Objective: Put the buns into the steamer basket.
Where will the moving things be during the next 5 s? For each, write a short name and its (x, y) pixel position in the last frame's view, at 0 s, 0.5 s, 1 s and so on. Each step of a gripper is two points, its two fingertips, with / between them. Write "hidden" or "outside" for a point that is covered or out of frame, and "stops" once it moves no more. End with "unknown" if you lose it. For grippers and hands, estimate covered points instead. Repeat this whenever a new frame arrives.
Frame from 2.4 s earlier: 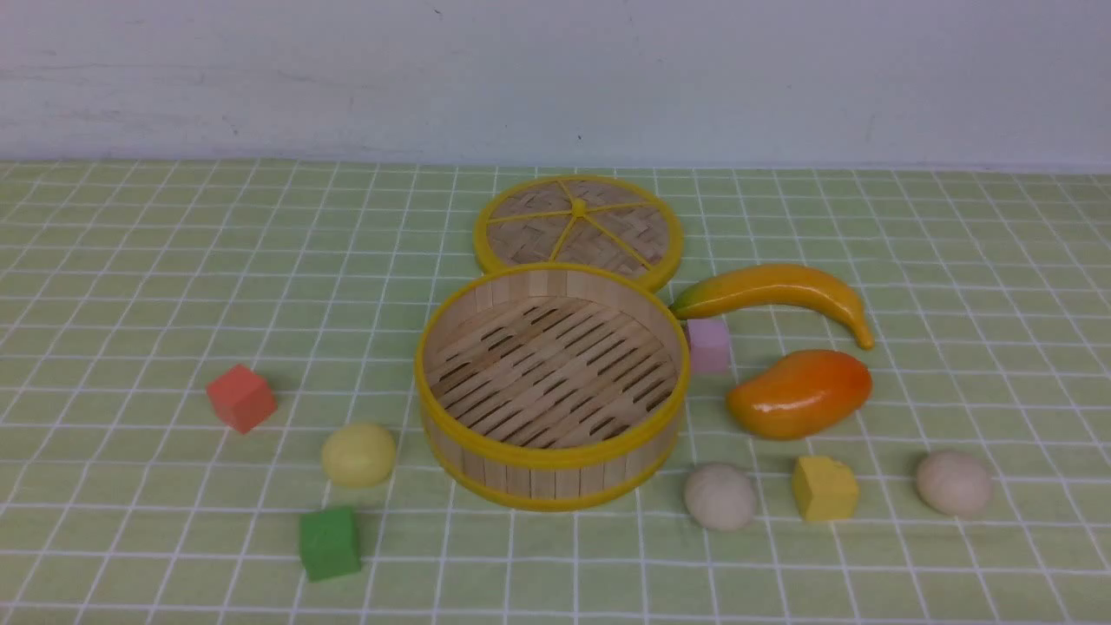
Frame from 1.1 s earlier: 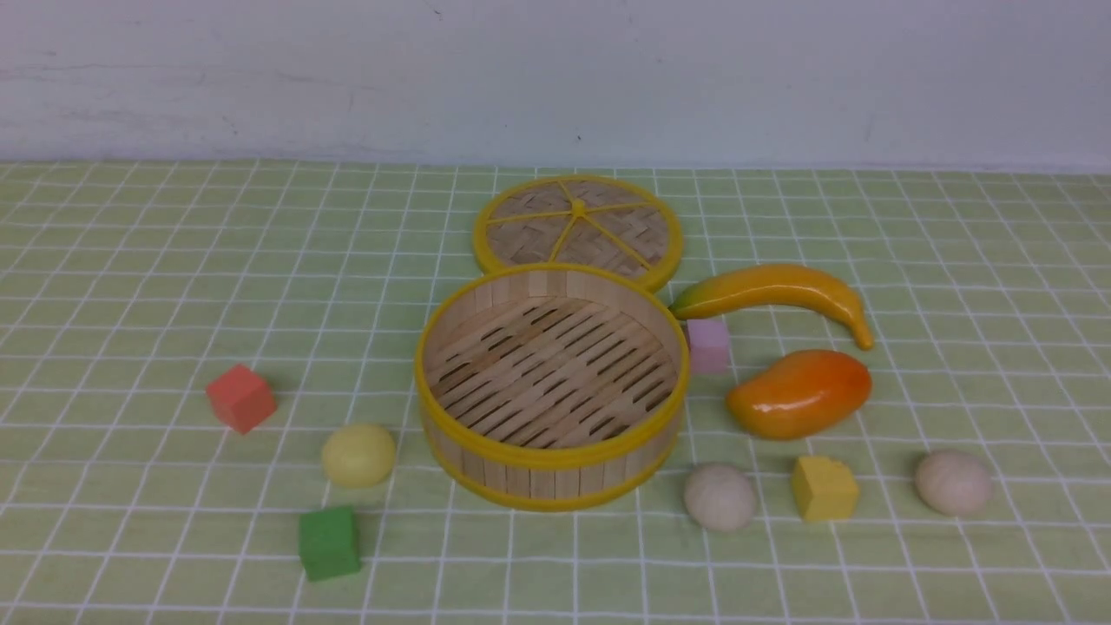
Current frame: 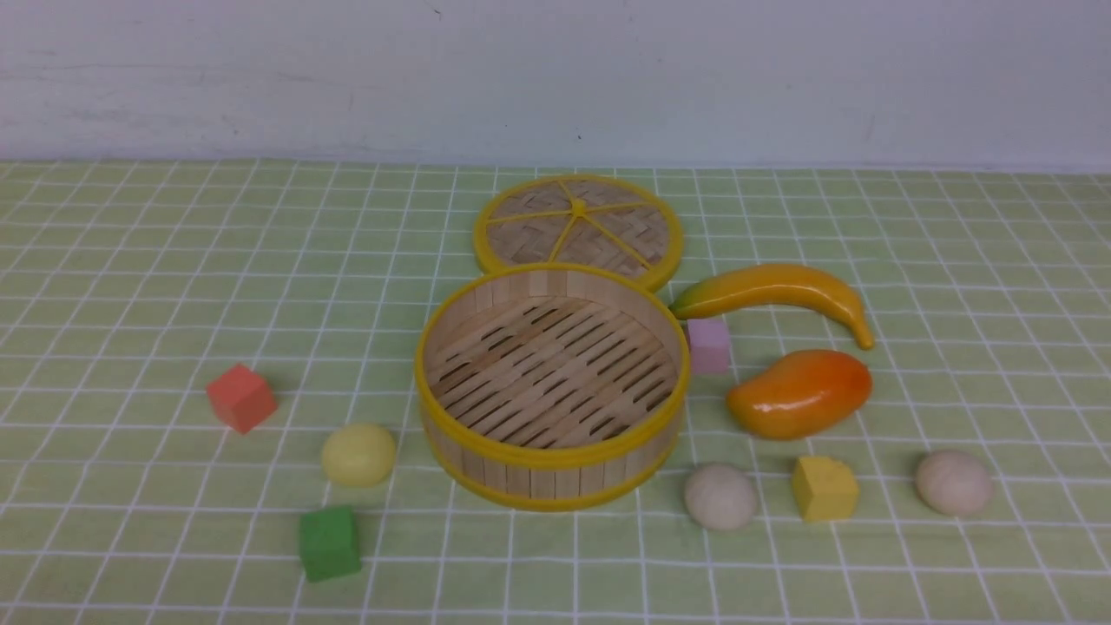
yellow bun: (358, 455) (358, 455) (358, 455) (358, 455) (358, 455) (358, 455) (354, 460) (355, 464) (359, 453) (392, 382) (456, 363)
robot's left gripper: outside outside (54, 316)/(87, 281) (320, 395)/(358, 373) (302, 414)/(364, 418) (348, 412)/(386, 417) (338, 435)/(370, 441) (360, 442)/(360, 442) (357, 427)/(357, 427) (356, 384)/(356, 384) (474, 314)/(474, 314)

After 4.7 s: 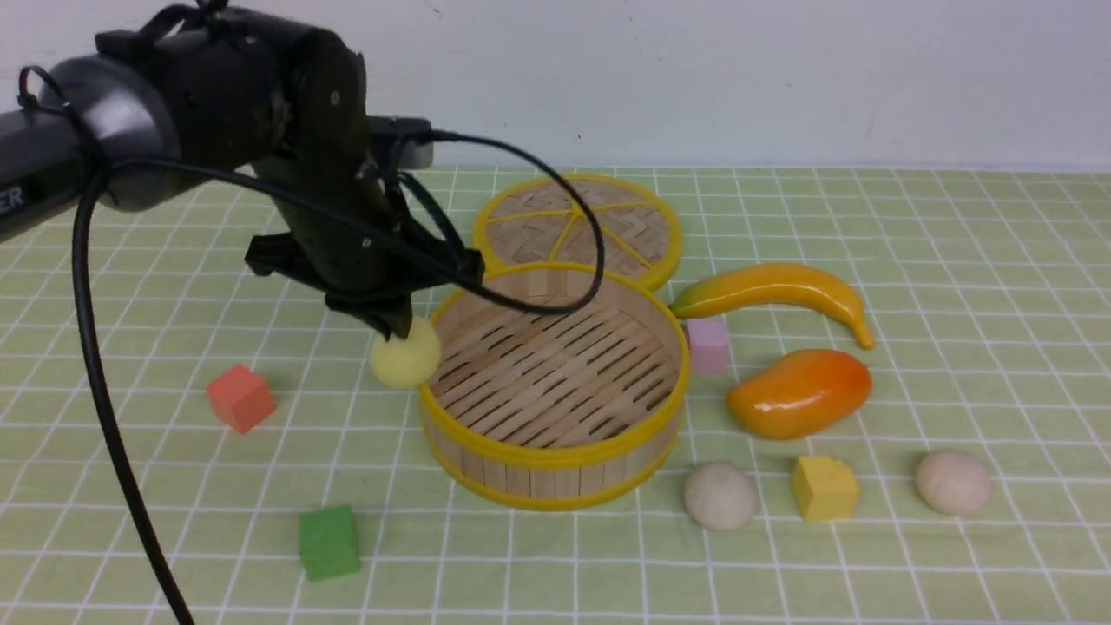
yellow bun: (405, 354) (490, 368) stops
robot's left gripper: (397, 328)/(397, 328) (491, 346)/(492, 345) (452, 324)/(492, 325) (347, 232)/(387, 231) (56, 540)/(56, 540) outside outside outside outside stops

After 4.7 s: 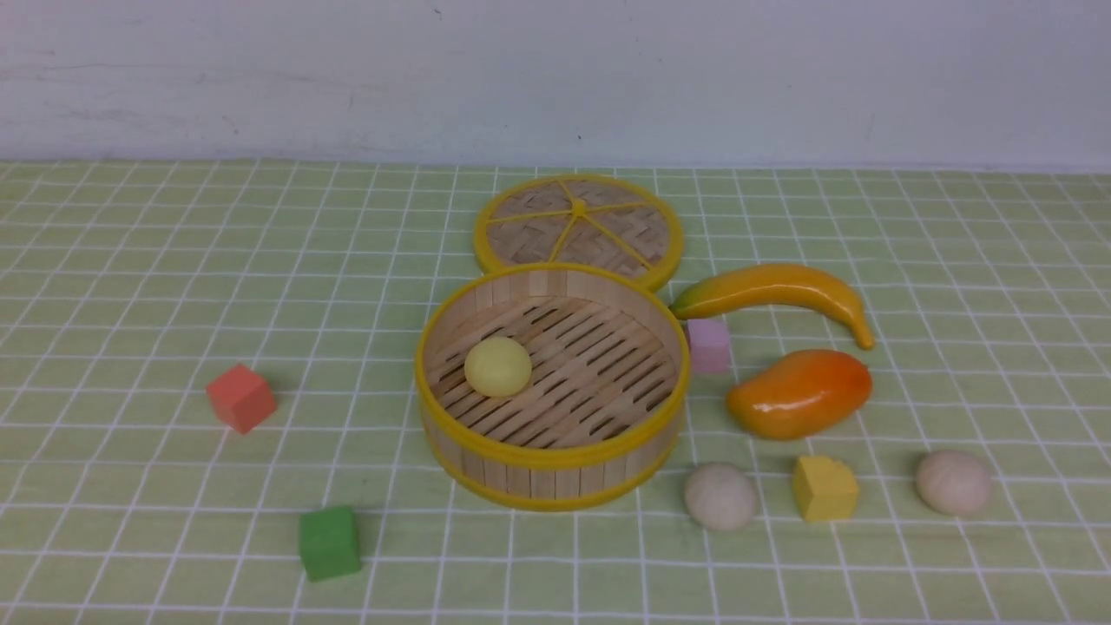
robot's right gripper: outside outside outside outside outside outside outside (1079, 403)/outside (729, 535)/(761, 528) (713, 475)/(744, 464) (700, 499)/(730, 488)

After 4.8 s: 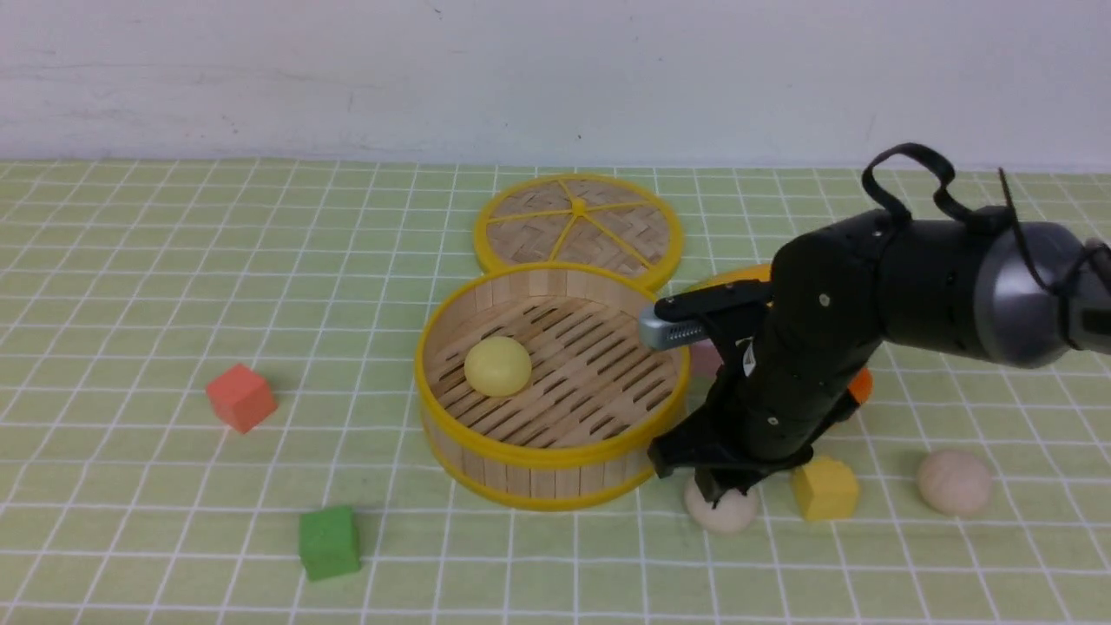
white bun: (722, 500) (737, 457) (752, 415) (666, 327) (585, 390) (561, 406) stops
white bun: (953, 483) (953, 483) (953, 483) (953, 483) (953, 483) (953, 483) (953, 483) (953, 483) (953, 483) (948, 490) (887, 373)
robot's right gripper: (701, 490)/(731, 479) (715, 501)/(724, 498) (756, 439)/(759, 438) (625, 283)/(628, 283) (573, 399)/(578, 398) (597, 353)/(644, 346) (915, 384)/(980, 381) (943, 435)/(1003, 440) (940, 457)/(976, 462) (943, 476)/(947, 476) (894, 353)/(896, 353)

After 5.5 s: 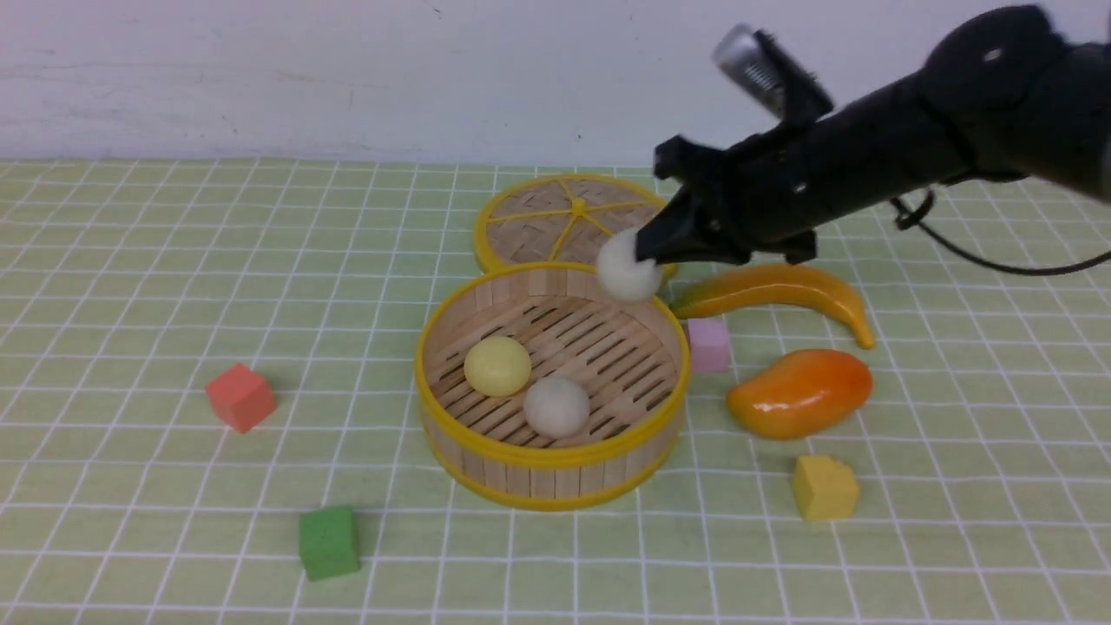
white bun: (630, 266) (592, 326) (592, 348) stops
robot's right gripper: (643, 244)/(649, 247) (602, 311)/(615, 315) (602, 334)/(634, 339) (906, 236)/(930, 234) (1085, 327)/(1085, 327) (1081, 542)/(1082, 542) outside outside stops

